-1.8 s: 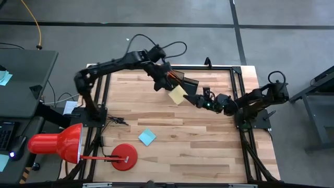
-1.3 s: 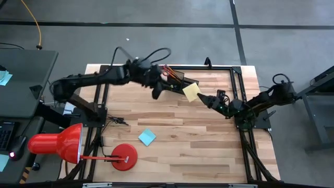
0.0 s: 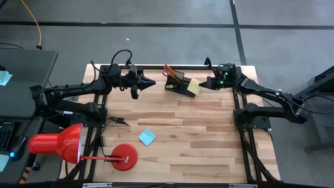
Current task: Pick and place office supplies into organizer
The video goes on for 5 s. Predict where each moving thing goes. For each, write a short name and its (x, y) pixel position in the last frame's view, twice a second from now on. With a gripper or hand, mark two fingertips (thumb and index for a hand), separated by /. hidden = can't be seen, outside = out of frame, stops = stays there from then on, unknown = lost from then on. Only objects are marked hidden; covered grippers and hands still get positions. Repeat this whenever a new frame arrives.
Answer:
robot's left gripper: (156, 83)/(156, 83) (156, 84)/(156, 84) (155, 86)/(155, 86) (155, 86)/(155, 86) (155, 86)/(155, 87) (155, 86)/(155, 86) (155, 87)/(155, 87) (155, 88)/(155, 89) (145, 108)/(145, 110) (142, 126)/(141, 130) (144, 125)/(143, 129)
robot's right gripper: (199, 85)/(199, 85) (194, 82)/(195, 82) (193, 81)/(193, 81) (191, 84)/(191, 84) (191, 86)/(192, 86) (188, 83)/(191, 82) (190, 83)/(194, 82) (181, 81)/(185, 80) (181, 101)/(184, 98) (185, 111)/(187, 108) (180, 109)/(182, 106)

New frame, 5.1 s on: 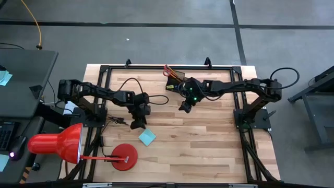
blue sticky note pad: (147, 137) (147, 137) (147, 138) (147, 140) (148, 142) (148, 142) (148, 142) (152, 144) (162, 138) (168, 134) (168, 134)
robot's left gripper: (146, 124)/(145, 129) (145, 127)/(144, 131) (147, 128)/(146, 132) (146, 131)/(146, 135) (152, 131)/(152, 131) (154, 131)/(154, 131) (139, 142)/(139, 142) (144, 145)/(144, 145) (157, 134)/(157, 134) (162, 137)/(162, 137) (154, 137)/(154, 141)
robot's right gripper: (179, 110)/(181, 107) (177, 110)/(179, 107) (177, 109)/(179, 105) (176, 107)/(178, 104) (176, 107)/(179, 103) (178, 111)/(181, 107) (178, 111)/(181, 107) (181, 112)/(184, 109) (191, 116)/(194, 113) (184, 119)/(186, 116) (182, 124)/(183, 122)

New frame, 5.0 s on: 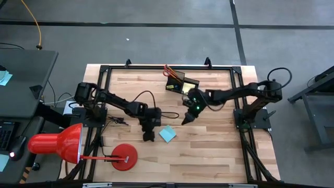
blue sticky note pad: (168, 134) (168, 134) (168, 134) (168, 134) (169, 134) (174, 134) (177, 135) (179, 134) (179, 128) (178, 120) (176, 112)
robot's left gripper: (154, 137)/(154, 141) (153, 138)/(153, 139) (157, 136)/(157, 137) (159, 136)/(159, 136) (159, 138)/(159, 138) (167, 133)/(167, 133) (170, 136)/(170, 136) (173, 132)/(173, 132) (171, 135)/(171, 135) (163, 140)/(163, 140) (162, 135)/(162, 135)
robot's right gripper: (182, 124)/(183, 122) (179, 120)/(181, 120) (180, 122)/(184, 122) (183, 130)/(187, 129) (180, 129)/(183, 128) (181, 131)/(184, 130) (181, 130)/(185, 130) (180, 133)/(183, 132) (182, 133)/(182, 133) (181, 130)/(181, 130) (181, 112)/(181, 112)

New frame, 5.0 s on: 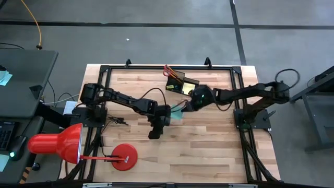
blue sticky note pad: (176, 112) (187, 95) (192, 86) (190, 86) stops
robot's left gripper: (162, 135)/(162, 135) (160, 133)/(160, 133) (161, 133)/(161, 133) (161, 134)/(161, 134) (161, 134)/(161, 134) (162, 134)/(162, 134) (172, 127)/(172, 127) (171, 106)/(171, 106) (158, 96)/(158, 96) (144, 95)/(144, 95) (137, 94)/(137, 94)
robot's right gripper: (181, 112)/(181, 112) (193, 91)/(193, 91) (198, 84)/(198, 84) (193, 83)/(193, 83) (192, 85)/(192, 85) (192, 88)/(196, 85) (184, 87)/(186, 84) (182, 93)/(182, 92) (198, 104)/(195, 99) (208, 106)/(205, 100) (211, 106)/(208, 100)

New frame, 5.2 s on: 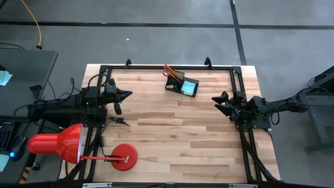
human hand: outside outside outside outside outside outside outside (7, 154)/(22, 146) (6, 154)/(18, 144) stops
robot's left gripper: (133, 93)/(133, 93) (124, 90)/(124, 90) (127, 97)/(127, 97) stops

